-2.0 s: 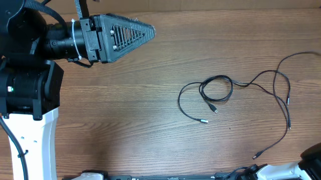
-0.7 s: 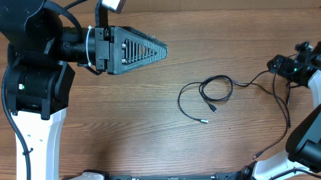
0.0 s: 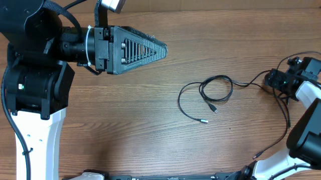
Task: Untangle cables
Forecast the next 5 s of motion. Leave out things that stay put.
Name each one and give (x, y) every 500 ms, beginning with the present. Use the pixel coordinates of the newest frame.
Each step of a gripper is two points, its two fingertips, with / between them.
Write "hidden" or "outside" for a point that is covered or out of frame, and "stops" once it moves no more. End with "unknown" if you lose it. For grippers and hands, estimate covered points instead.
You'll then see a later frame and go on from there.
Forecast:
thin black cable: (281, 102) (282, 100) (279, 93) (292, 85) (314, 98) (316, 82) (313, 58) stops
black cable with large USB plug: (239, 93) (239, 93) (239, 93) (239, 93) (239, 93) (239, 93) (239, 93) (239, 93) (239, 93) (239, 93) (233, 88)
robot's left gripper: (166, 48)/(165, 51) (166, 48)/(165, 51) (166, 46)/(165, 53) (165, 57)/(165, 60) (165, 54)/(166, 61) (163, 57)/(166, 63) (163, 55)/(166, 64) (162, 53)/(166, 65) (162, 57)/(165, 67) stops
robot's right gripper: (266, 78)/(283, 86) (275, 81)/(275, 81) (281, 59)/(281, 59) outside outside outside outside (252, 46)/(269, 57) (226, 82)/(240, 90) (224, 94)/(232, 99) (222, 87)/(222, 87)

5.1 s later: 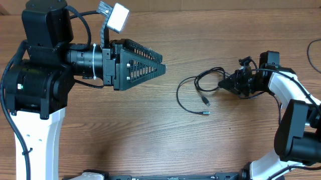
black cable with large USB plug: (231, 87) (224, 84) (202, 88) (184, 91) (184, 91) (184, 91) (183, 91) (174, 73) (172, 76) (168, 80) (163, 82)
black cable with silver plugs: (223, 85) (213, 87) (195, 92) (180, 96) (180, 96) (180, 96) (179, 96) (172, 74) (170, 76) (166, 80) (161, 82)
robot's left gripper: (162, 58)/(165, 68) (162, 58)/(165, 69) (145, 62)/(162, 68) (126, 72)/(149, 76) (119, 79)/(142, 80) (120, 79)/(144, 79) (120, 80)/(144, 80) (120, 80)/(145, 80) (122, 74)/(143, 74) (127, 73)/(141, 74) (137, 72)/(141, 72)
robot's right gripper: (218, 85)/(218, 85) (208, 71)/(208, 71) (208, 55)/(210, 55) (201, 66)/(225, 62) (192, 79)/(209, 79) (169, 98)/(186, 94) (176, 95)/(176, 95) (172, 68)/(172, 68) (188, 65)/(188, 65) (180, 68)/(180, 68) (169, 67)/(169, 67)

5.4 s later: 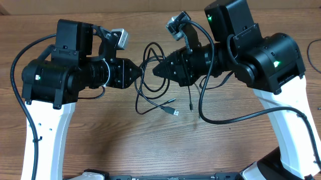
black cable with large USB plug: (159, 84) (160, 78) (162, 72) (175, 67) (196, 62) (175, 70) (118, 80) (124, 77) (139, 76) (139, 67) (156, 64)
black cable with silver plugs: (157, 84) (160, 77) (162, 70) (192, 62) (241, 53) (249, 59) (211, 78) (202, 80) stops
robot's left gripper: (137, 72)/(142, 72) (136, 72)/(140, 73) (137, 74)/(137, 74) (138, 75)/(138, 75) (130, 76)/(131, 76) (107, 70)/(108, 70) (95, 68)/(95, 68) (128, 67)/(128, 67) (127, 45)/(127, 45) (142, 41)/(142, 41) (154, 39)/(154, 39)
robot's right gripper: (156, 72)/(156, 72) (154, 70)/(154, 70) (175, 57)/(175, 57) (217, 40)/(217, 40) (274, 34)/(274, 34) (293, 26)/(298, 30) (268, 15)/(295, 29) (196, 60)/(211, 41) (170, 83)/(171, 54) (161, 81)/(156, 48) (158, 63)/(158, 63)

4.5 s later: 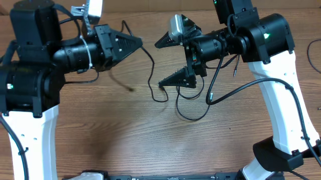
black cable with large USB plug: (139, 67) (156, 64) (217, 44) (279, 24) (314, 86) (315, 96) (311, 88) hidden (311, 87) stops
robot's left gripper: (142, 41)/(142, 41) (154, 39)/(154, 39) (149, 46)/(158, 39) (147, 58)/(158, 52) (147, 63)/(158, 56) (147, 65)/(158, 59) (145, 65)/(159, 59) (144, 69)/(160, 63) (144, 76)/(160, 72) stops
robot's right gripper: (161, 81)/(156, 48) (158, 63)/(158, 63) (201, 6)/(201, 6) outside outside outside outside (242, 30)/(260, 38) (200, 72)/(219, 72) (199, 90)/(204, 90) (192, 76)/(192, 76)

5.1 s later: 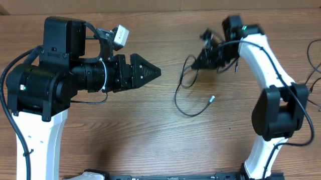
black cable with silver plugs: (200, 78) (203, 35) (202, 40) (200, 58) (190, 69) (186, 72) (177, 72) (162, 73) (156, 70) (157, 55) (158, 44)
robot's left gripper: (144, 77)/(160, 72) (143, 79)/(160, 75) (139, 73)/(158, 72) (131, 57)/(153, 57) (138, 56)/(159, 54) (148, 56)/(164, 55) (152, 50)/(163, 51) (153, 51)/(153, 51) (145, 55)/(145, 55) (139, 32)/(139, 31) (142, 29)/(142, 29)
robot's right gripper: (193, 66)/(193, 66) outside outside (210, 12)/(210, 12) (183, 34)/(183, 34) (186, 32)/(186, 32) (167, 40)/(167, 40) (158, 41)/(158, 41) (169, 41)/(179, 40) (167, 47)/(181, 47) (169, 38)/(169, 38)

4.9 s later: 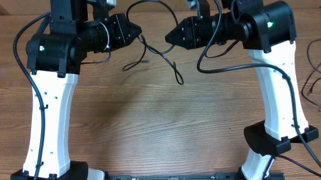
black cable with silver plugs: (155, 43) (172, 46) (221, 76) (231, 82) (231, 82) (231, 82) (230, 83) (228, 85) stops
robot's left gripper: (141, 29)/(141, 29) (143, 31)/(143, 31) (131, 31)/(131, 31) (133, 45)/(136, 43) (146, 53)/(149, 52) stops
robot's right gripper: (168, 39)/(168, 39) (209, 30)/(209, 30) (283, 21)/(283, 21) (251, 27)/(269, 33) (232, 58)/(245, 60) (234, 64)/(246, 66) (230, 74)/(236, 75) (214, 72)/(228, 76) (217, 70)/(232, 75) (220, 69)/(230, 72) (220, 71)/(230, 74)

